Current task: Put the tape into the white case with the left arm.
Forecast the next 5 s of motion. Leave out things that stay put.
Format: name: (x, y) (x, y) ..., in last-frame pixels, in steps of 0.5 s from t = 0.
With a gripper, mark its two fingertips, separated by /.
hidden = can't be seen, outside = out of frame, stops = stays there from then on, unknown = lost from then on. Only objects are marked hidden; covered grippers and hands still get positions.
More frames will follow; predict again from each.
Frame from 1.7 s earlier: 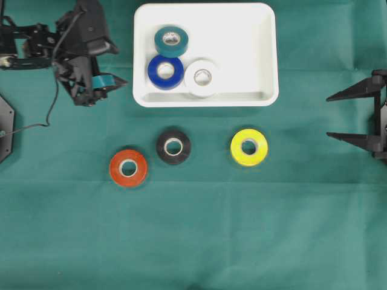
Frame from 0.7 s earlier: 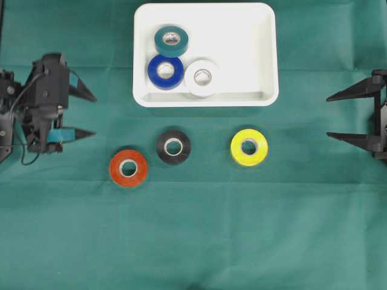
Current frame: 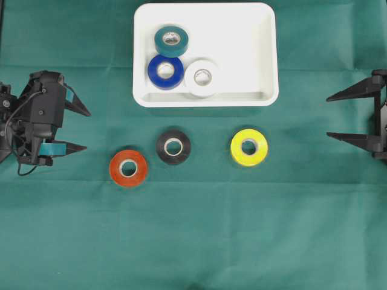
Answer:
yellow tape roll: (249, 147) (249, 147) (249, 147) (249, 147) (249, 147) (249, 147) (249, 147) (249, 148) (249, 149) (246, 148) (238, 138)
robot's left gripper: (89, 113)/(85, 150) (109, 114)/(105, 151) (151, 117)/(147, 153) (205, 133)/(200, 169) (239, 142)/(235, 178) (251, 149)/(246, 184) (252, 148)/(247, 182) (254, 148)/(250, 180) (252, 159)/(250, 169) (248, 158)/(246, 169) (242, 155)/(240, 166)

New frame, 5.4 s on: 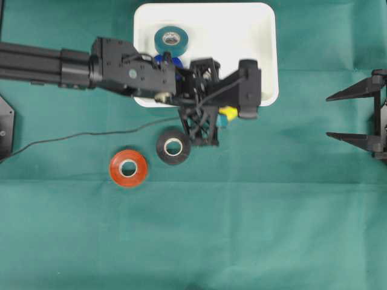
yellow tape roll: (229, 100) (216, 65) (207, 38) (207, 39) (207, 41) stops
robot's left gripper: (229, 110)/(229, 121) (221, 68)/(221, 78) (212, 45)/(213, 55) (211, 43)/(212, 58) (205, 34)/(209, 69) (176, 46)/(177, 85) (136, 64)/(136, 103) (104, 74)/(103, 114) (76, 79)/(76, 118) (77, 96)/(73, 135) (78, 114)/(69, 153)

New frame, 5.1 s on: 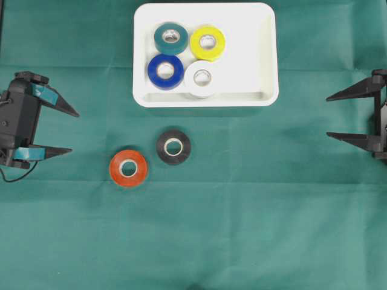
red tape roll: (128, 168) (128, 168) (128, 168) (128, 168) (128, 168) (129, 167) (128, 170) (134, 164) (157, 147) (190, 109) (223, 80)
robot's left gripper: (77, 114)/(68, 153) (89, 123)/(80, 161) (124, 137)/(113, 173) (140, 141)/(130, 177) (140, 139)/(132, 172) (138, 151)/(135, 160) (138, 153)/(136, 162) (133, 153)/(130, 163) (163, 130)/(161, 140) (195, 90)/(195, 100) (229, 61)/(229, 71)

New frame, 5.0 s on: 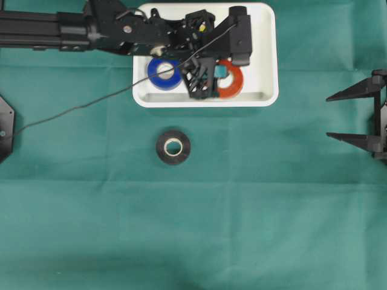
red tape roll: (224, 79) (233, 72) (241, 69) (245, 67) stops
robot's left gripper: (230, 61)/(230, 70) (241, 50)/(242, 59) (240, 36)/(243, 73) (220, 43)/(223, 81) (175, 58)/(175, 98) (132, 68)/(132, 108) (96, 75)/(96, 115) (84, 79)/(84, 118) (87, 106)/(79, 145) (86, 123)/(73, 162) (103, 127)/(91, 165)

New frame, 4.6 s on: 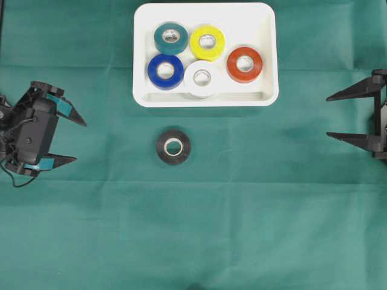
black tape roll: (174, 147) (174, 147) (174, 147) (174, 147) (174, 147) (174, 147) (174, 149) (175, 150) (178, 137) (194, 94) (210, 67)
robot's left gripper: (86, 124)/(74, 162) (112, 129)/(100, 167) (154, 140)/(141, 177) (177, 148)/(164, 185) (176, 149)/(163, 184) (176, 149)/(164, 183) (173, 160)/(170, 169) (177, 161)/(173, 171) (179, 154)/(176, 163) (196, 103)/(195, 112) (222, 65)/(221, 74)

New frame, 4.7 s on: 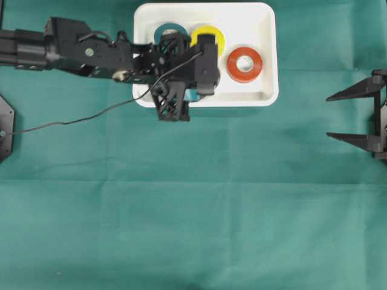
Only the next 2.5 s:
black tape roll: (201, 75) (215, 63) (229, 50) (239, 41) stops
robot's left gripper: (206, 84)/(206, 93) (231, 55)/(231, 64) (242, 42)/(242, 53) (241, 30)/(241, 67) (222, 40)/(221, 78) (186, 60)/(185, 98)

